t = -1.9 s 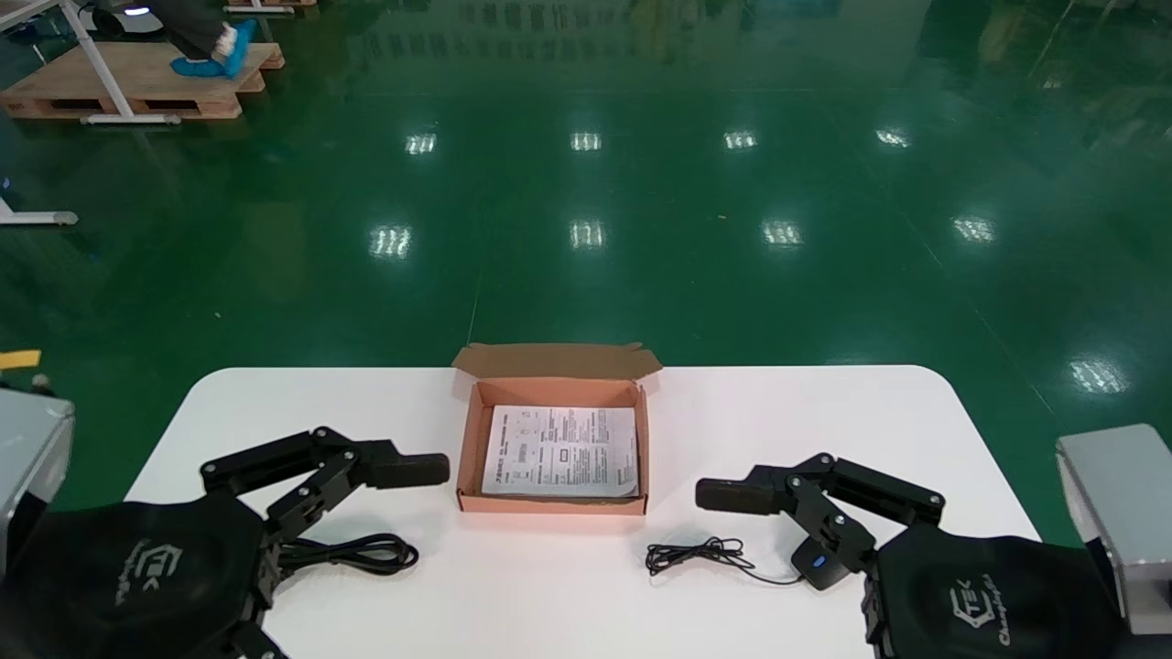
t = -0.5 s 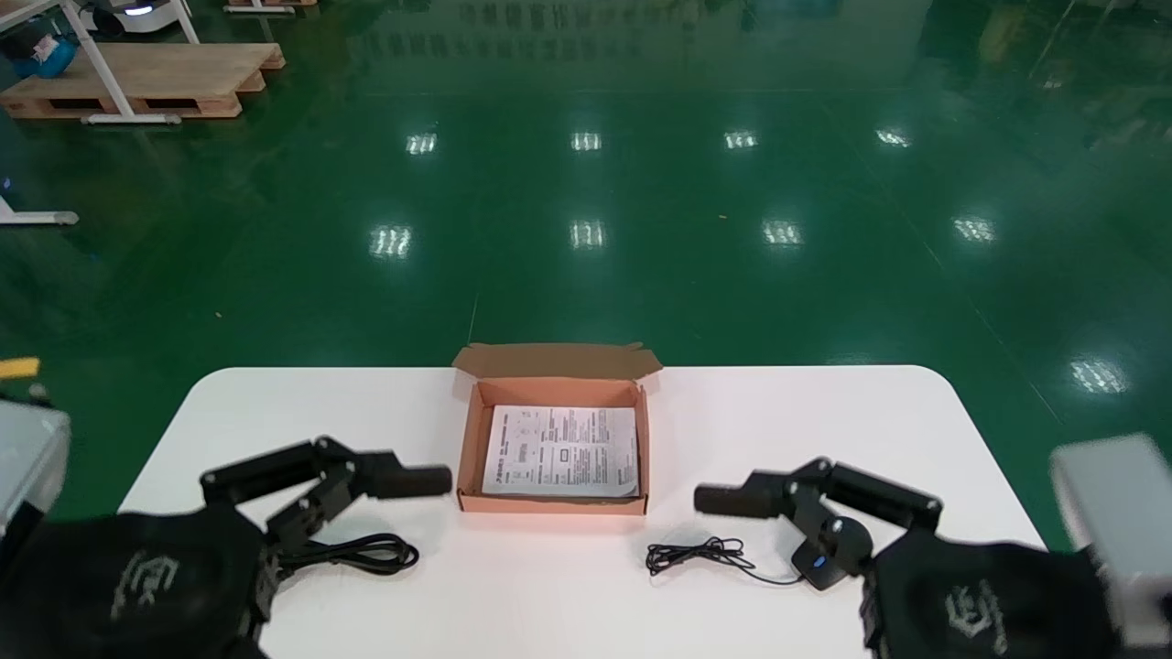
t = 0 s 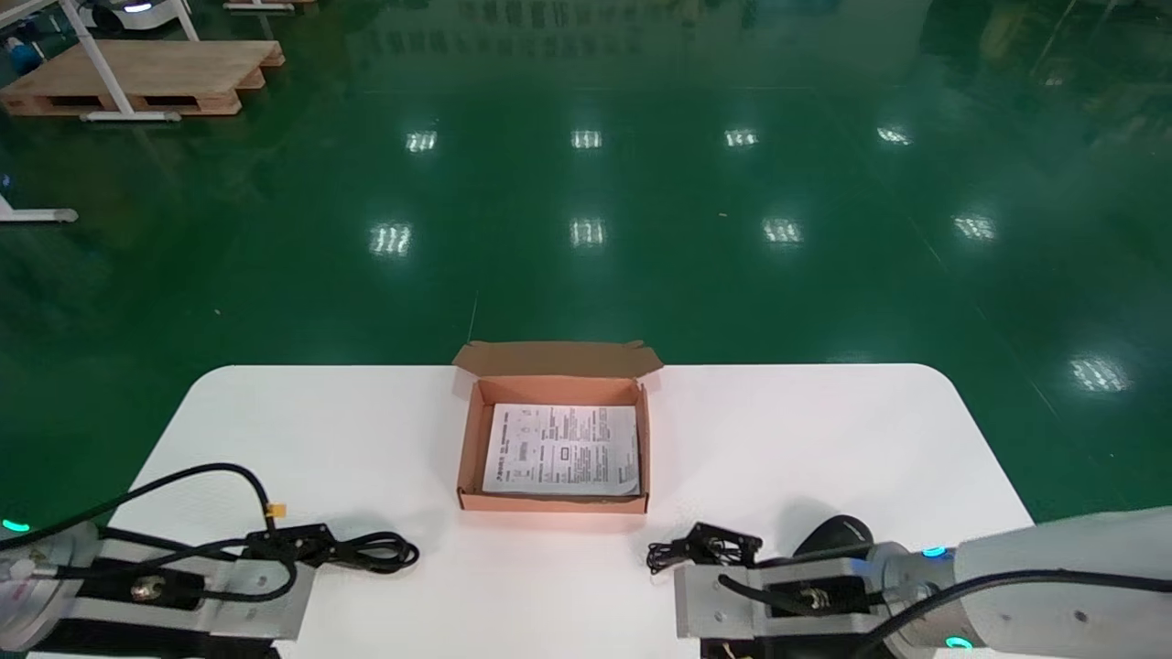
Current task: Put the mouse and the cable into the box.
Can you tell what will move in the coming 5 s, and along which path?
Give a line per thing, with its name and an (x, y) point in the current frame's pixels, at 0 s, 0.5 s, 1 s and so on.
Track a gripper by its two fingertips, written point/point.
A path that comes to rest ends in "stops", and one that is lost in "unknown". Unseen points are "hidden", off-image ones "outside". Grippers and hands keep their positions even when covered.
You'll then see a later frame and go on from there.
robot's left gripper: outside/(352, 600) (322, 657)/(349, 566) (338, 580)/(360, 509) (327, 578)/(349, 509) (322, 579)/(340, 509) (324, 577)/(342, 507) (324, 577)/(342, 507) (324, 577)/(342, 507) (325, 576)/(342, 508) (329, 567)/(341, 516) (335, 555)/(340, 533)
robot's right gripper: outside/(669, 592) outside/(663, 579) (679, 635)/(678, 545) (687, 636)/(685, 547) (680, 639)/(679, 549) (678, 616)/(682, 538) (693, 590)/(700, 521) (691, 579)/(700, 512) (691, 579)/(699, 513) (690, 572)/(696, 520) (689, 558)/(692, 533)

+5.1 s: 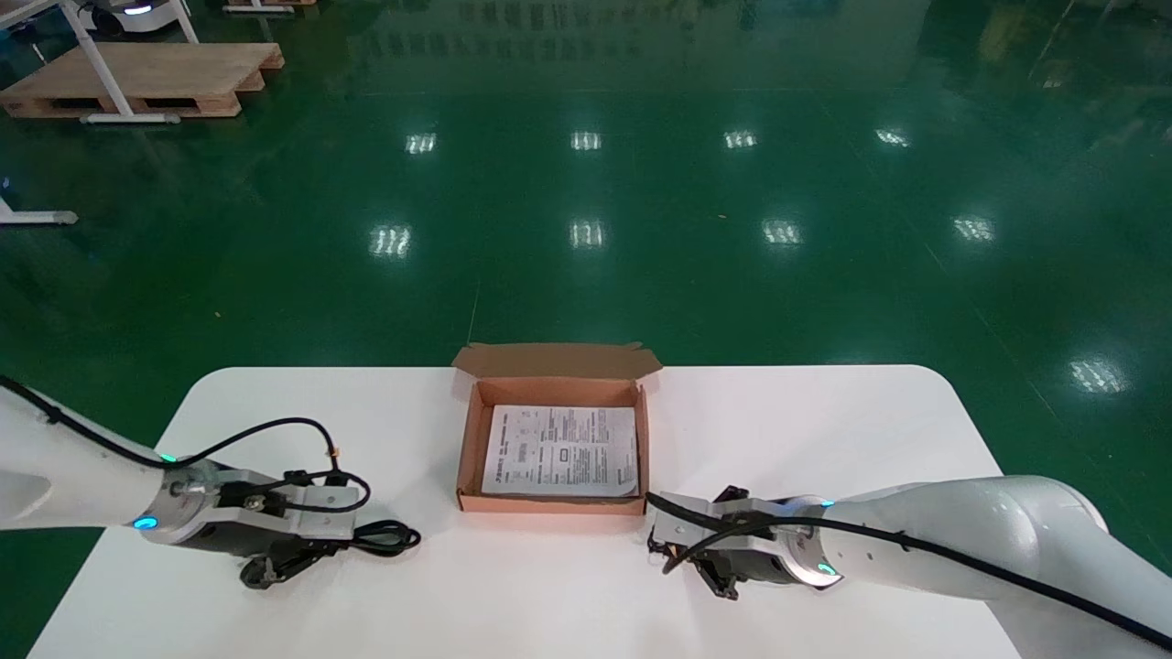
black bundled power cable: (331, 547) (342, 515) (403, 385) (504, 378) (582, 399) (559, 436) (555, 450) (560, 458) stops
black wired mouse: (831, 553) (835, 535) (850, 457) (854, 424) (793, 315) (824, 416) (835, 342) (835, 362) (810, 372) (694, 362) (622, 422)
robot's left gripper: (336, 552)/(340, 535) (330, 517)/(331, 509) (442, 398)/(441, 390) (530, 380)/(529, 372) (559, 413)/(561, 406) (548, 437)/(550, 430) (545, 446)/(547, 439) (538, 444)/(543, 429) (425, 316)/(416, 277) (339, 264)/(307, 207) (338, 267)/(304, 205)
robot's right gripper: (689, 555)/(692, 536) (721, 511)/(721, 504) (807, 322)/(809, 316) (823, 260)/(825, 254) (820, 264)/(823, 258) (820, 264)/(823, 258) (820, 264)/(823, 258) (820, 264)/(823, 258) (789, 269)/(791, 263) (635, 293)/(636, 287) (488, 386)/(488, 379)

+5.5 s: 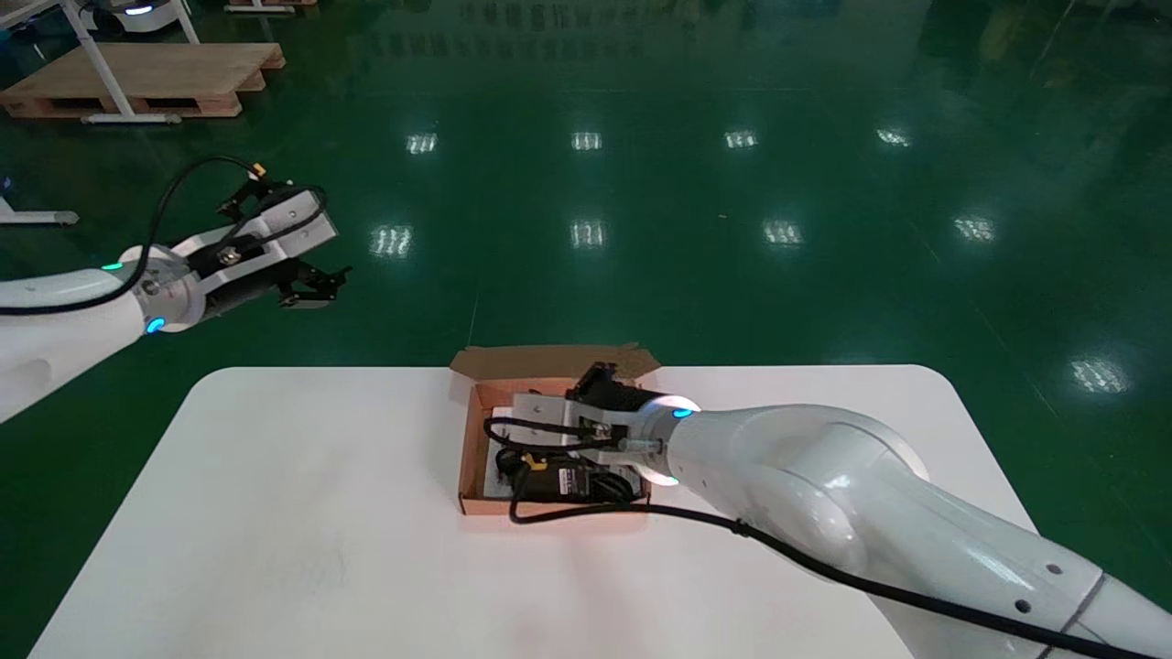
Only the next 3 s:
robot's left gripper: (337, 268)/(302, 205) (337, 269)/(302, 206) (337, 269)/(302, 206) (364, 287)/(325, 227) (414, 321)/(371, 261) (447, 368)/(407, 298) (455, 465)/(428, 366)
robot's right gripper: (554, 403)/(554, 397) (566, 412)/(567, 402) (589, 484)/(597, 452) (596, 569)/(620, 508) (604, 610)/(634, 525) (659, 648)/(678, 517) outside/(716, 519)

